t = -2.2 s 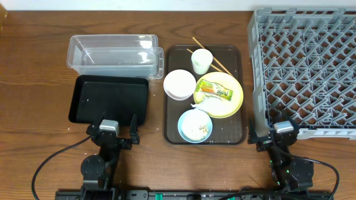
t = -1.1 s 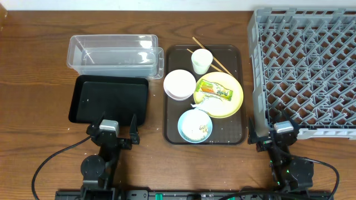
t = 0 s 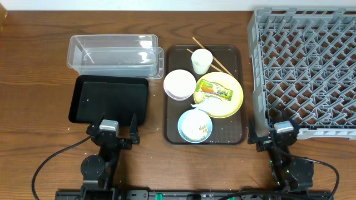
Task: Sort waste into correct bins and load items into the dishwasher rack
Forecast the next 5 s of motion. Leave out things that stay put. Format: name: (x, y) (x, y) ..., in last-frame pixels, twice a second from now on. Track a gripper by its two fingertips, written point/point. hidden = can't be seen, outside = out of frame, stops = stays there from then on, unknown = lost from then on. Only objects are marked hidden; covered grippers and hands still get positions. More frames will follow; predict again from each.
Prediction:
robot's left gripper: (104, 113)/(134, 117) (105, 112)/(135, 117) (110, 107)/(140, 115) (130, 74)/(157, 84) (179, 67)/(203, 79) (209, 83)/(228, 100) (199, 93)/(218, 104) (209, 97)/(223, 106) (210, 99)/(219, 105) (212, 103)/(213, 103) (177, 71)/(178, 71)
robot's right gripper: (250, 118)/(280, 111) (254, 116)/(285, 111) (254, 113)/(287, 105) (260, 95)/(296, 84) (277, 77)/(306, 74) (274, 76)/(296, 77) (275, 79)/(298, 81) stops

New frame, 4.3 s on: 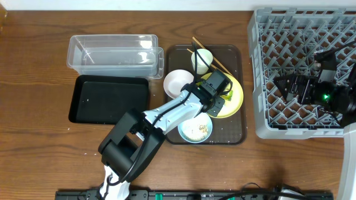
robot's left gripper: (214, 102)/(214, 102) (204, 79)/(205, 80) (145, 44)/(146, 44) (125, 44)/(143, 48) (173, 52)/(190, 62) (208, 88)/(220, 100) (212, 86)/(222, 99) (218, 93)/(218, 94) (222, 91)/(222, 91) (165, 43)/(165, 43) (125, 41)/(126, 41)

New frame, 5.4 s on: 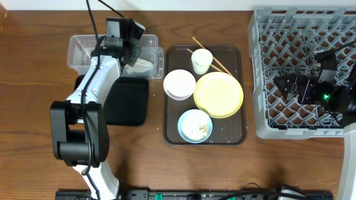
light blue bowl: (195, 126) (195, 126) (195, 126) (195, 126) (195, 126) (195, 126) (195, 126) (194, 124) (189, 122) (167, 107) (130, 89)
robot's left gripper: (125, 45)/(126, 45) (120, 43)/(132, 54) (118, 35)/(135, 40) (172, 90)/(183, 93) (201, 116)/(211, 119) (208, 123)/(219, 126) (212, 127)/(215, 128) (213, 128)/(214, 129) (212, 125)/(212, 126) (181, 103)/(182, 103) (129, 78)/(129, 78)

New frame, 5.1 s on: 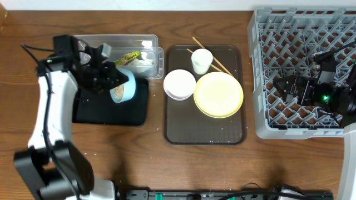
light blue bowl: (123, 85) (116, 84) (110, 86) (109, 84) (108, 83) (106, 82) (144, 96) (179, 113) (188, 124) stops
robot's left gripper: (125, 77)/(125, 77) (107, 75)/(107, 75) (98, 78)/(98, 78) (96, 76)/(96, 76) (94, 75)/(94, 74) (93, 74)/(92, 73) (140, 84)/(141, 83) (194, 117)/(195, 117) (199, 126)/(209, 130) (177, 102)/(195, 105) (131, 90)/(150, 88)
robot's right gripper: (275, 82)/(298, 84) (275, 82)/(298, 84) (275, 82)/(298, 84) (275, 82)/(298, 84) (275, 82)/(298, 84) (275, 82)/(298, 84) (275, 82)/(298, 84) (275, 82)/(298, 84) (275, 82)/(298, 84) (261, 78)/(283, 77) (210, 97)/(229, 94)

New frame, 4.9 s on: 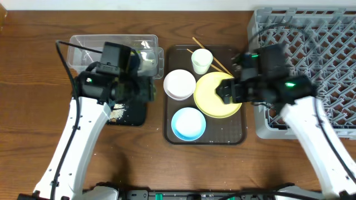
light blue bowl: (188, 124) (188, 124) (187, 123) (226, 90) (264, 56) (302, 23) (289, 31) (281, 42) (278, 47) (273, 52) (271, 56)
robot's left gripper: (137, 91)/(156, 90) (115, 88)/(134, 85) (112, 89)/(136, 84) stops
robot's right gripper: (217, 92)/(237, 89) (197, 116)/(210, 114) (203, 121)/(203, 121) (246, 81)/(246, 81) (323, 46)/(323, 46) (311, 32)/(311, 32) (297, 38)/(297, 38) (286, 42)/(292, 43) (271, 45)/(285, 45) (231, 48)/(250, 46) (192, 78)/(204, 77)

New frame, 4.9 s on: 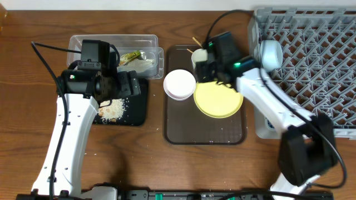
pale pink bowl: (180, 85) (180, 85) (217, 78) (254, 72) (286, 67) (296, 70) (299, 74) (288, 79) (286, 79) (286, 80) (292, 82)
robot's right gripper: (195, 73)/(207, 71) (192, 85)/(198, 85) (194, 88)/(194, 88) (217, 65)/(217, 65) (316, 71)/(316, 71) (314, 66)/(314, 66) (303, 69)/(303, 69) (287, 68)/(287, 68) (270, 75)/(281, 66) (249, 67)/(265, 58) (272, 72)/(284, 71)

